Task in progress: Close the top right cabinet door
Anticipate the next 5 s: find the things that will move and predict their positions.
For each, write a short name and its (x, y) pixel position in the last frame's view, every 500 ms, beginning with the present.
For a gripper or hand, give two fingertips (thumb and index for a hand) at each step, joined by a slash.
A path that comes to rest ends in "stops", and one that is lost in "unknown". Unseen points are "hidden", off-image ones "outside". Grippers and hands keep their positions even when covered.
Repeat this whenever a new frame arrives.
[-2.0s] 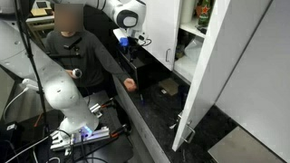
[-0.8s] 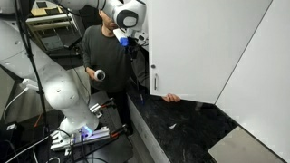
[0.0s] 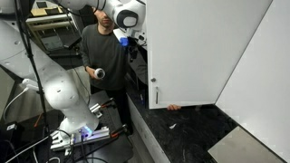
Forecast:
human hand on the left: (97, 72)/(97, 79) (80, 71)/(78, 77) outside (6, 80)/(4, 84) outside outside outside outside outside outside outside
human hand on the right: (168, 107)/(171, 105) (124, 93)/(124, 99) (96, 87)/(100, 91) outside (47, 105)/(48, 110) (26, 108)/(28, 114) (21, 109)/(22, 114) stops
gripper: (131, 62)/(126, 55) (131, 62)/(126, 55) (131, 62)/(126, 55) (131, 62)/(126, 55) (131, 62)/(126, 55) (131, 62)/(126, 55) (131, 62)/(126, 55) (129, 60)/(123, 53) (127, 57)/(121, 51) (128, 56)/(124, 50) (130, 57)/(126, 49)

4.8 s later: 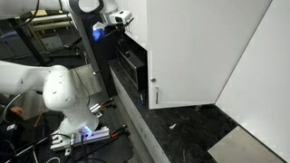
gripper: (129, 56)/(125, 49) (130, 57)/(127, 49) (132, 58)/(130, 50) (135, 61)/(133, 52) (138, 64)/(138, 54) (147, 62)/(145, 51) (151, 61)/(148, 50) (152, 54)/(147, 45) (150, 46)/(142, 39) (146, 42)/(137, 36) (142, 51)/(133, 45)

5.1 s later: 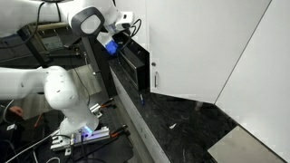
white cabinet door: (199, 45) (199, 45) (199, 45) (199, 45) (199, 45) (200, 45) (202, 44) (205, 43) (207, 42) (209, 42) (211, 41)
human hand on the left: outside outside outside outside outside outside outside outside outside (0, 81)/(2, 84) (3, 70)/(10, 72)
human hand on the right: (21, 109)/(22, 114) (21, 109)/(22, 114) (20, 109)/(22, 114) (20, 107)/(22, 111) (20, 105)/(22, 109) (20, 104)/(22, 108) (20, 103)/(22, 107) stops
gripper: (140, 54)/(131, 47) (130, 64)/(122, 57) (134, 66)/(122, 57) (148, 52)/(132, 43) (163, 41)/(146, 31) (171, 35)/(155, 26) (168, 37)/(153, 31) (161, 46)/(148, 42) (161, 47)/(150, 42) (163, 49)/(154, 43) (167, 49)/(158, 44)

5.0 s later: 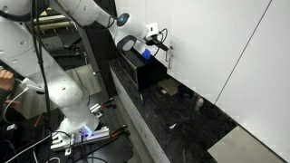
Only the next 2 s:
human hand on the left: (3, 70)/(10, 72) (6, 65)/(13, 70) outside outside outside
gripper: (167, 49)/(158, 44) (173, 49)/(165, 44) (174, 54)/(166, 49) (160, 56)/(152, 52) (134, 51)/(126, 46)

